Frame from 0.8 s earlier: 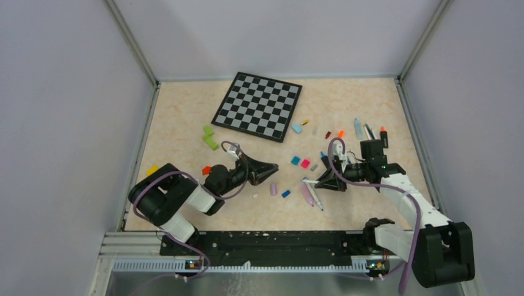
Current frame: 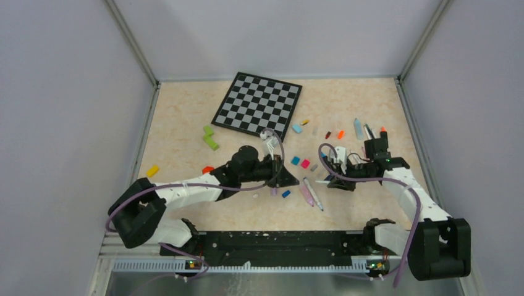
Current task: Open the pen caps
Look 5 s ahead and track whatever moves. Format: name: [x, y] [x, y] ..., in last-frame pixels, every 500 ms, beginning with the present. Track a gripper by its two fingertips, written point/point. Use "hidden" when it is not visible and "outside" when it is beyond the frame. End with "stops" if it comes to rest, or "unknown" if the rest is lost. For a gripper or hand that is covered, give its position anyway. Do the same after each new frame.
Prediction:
thin white pen: [327, 182] [332, 191] stops
robot's left gripper: [297, 181]/[298, 181] [299, 199]/[299, 199] [294, 200]/[297, 201] [290, 198]/[298, 201] [289, 193]/[297, 195] [288, 199]/[296, 202] [291, 200]/[296, 202] [290, 190]/[301, 194] [246, 138]/[268, 142] [218, 101]/[241, 105] [214, 110]/[237, 113]
robot's right gripper: [328, 184]/[328, 183] [332, 192]/[332, 191] [329, 196]/[330, 192] [329, 197]/[330, 190] [329, 196]/[330, 188] [328, 196]/[330, 189] [328, 196]/[330, 189] [330, 194]/[331, 187] [353, 146]/[369, 136] [374, 111]/[400, 104] [382, 111]/[411, 109]

